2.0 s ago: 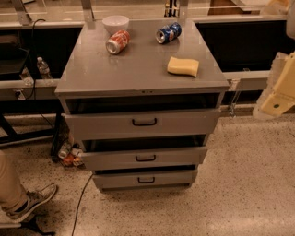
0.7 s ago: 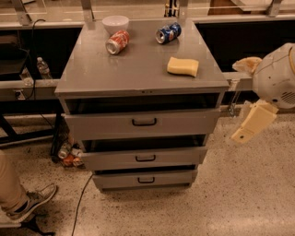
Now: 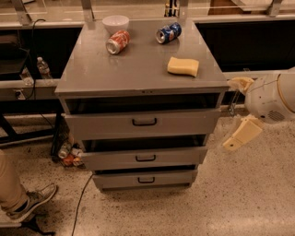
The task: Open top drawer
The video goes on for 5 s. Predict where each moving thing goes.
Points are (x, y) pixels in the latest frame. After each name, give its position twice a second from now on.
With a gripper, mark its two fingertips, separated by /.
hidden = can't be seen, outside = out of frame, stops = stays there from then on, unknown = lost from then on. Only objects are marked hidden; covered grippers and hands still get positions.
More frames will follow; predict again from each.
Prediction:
robot gripper with yellow fingers: (228, 83)/(224, 147) (218, 91)/(218, 150) (207, 99)/(211, 154) (199, 104)/(202, 156) (196, 106)/(201, 159) (192, 107)/(199, 158) (187, 102)/(194, 152) (175, 102)/(182, 143) (171, 107)/(173, 133) (171, 107)/(172, 129) (171, 107)/(172, 127)

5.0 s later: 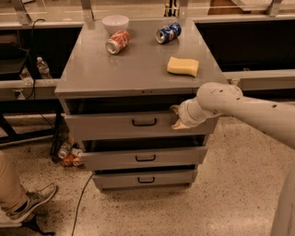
grey top drawer with black handle: (143, 118) (144, 123) (144, 123) (144, 124) (144, 129) stops
robot gripper with yellow fingers: (171, 107)/(172, 127) (174, 114)/(175, 133) (174, 114)/(175, 134) (175, 117)/(176, 135) (176, 124)/(177, 138) (181, 142)/(181, 151) (181, 150)/(181, 157) (180, 141)/(180, 148) (179, 117)/(181, 154) (176, 104)/(181, 157) (174, 106)/(179, 152)

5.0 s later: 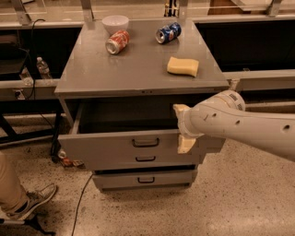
grey top drawer with black handle: (144, 130) (144, 130) (144, 131) (145, 132) (145, 135) (145, 140) (146, 144) stops
robot gripper with yellow fingers: (174, 106)/(179, 152) (176, 114)/(180, 148) (179, 122)/(180, 144) (181, 129)/(182, 143) (184, 135)/(185, 148) (187, 144)/(187, 159) (189, 150)/(188, 166) (189, 151)/(188, 170) (196, 140)/(194, 171) (206, 124)/(203, 169) (215, 108)/(212, 167)

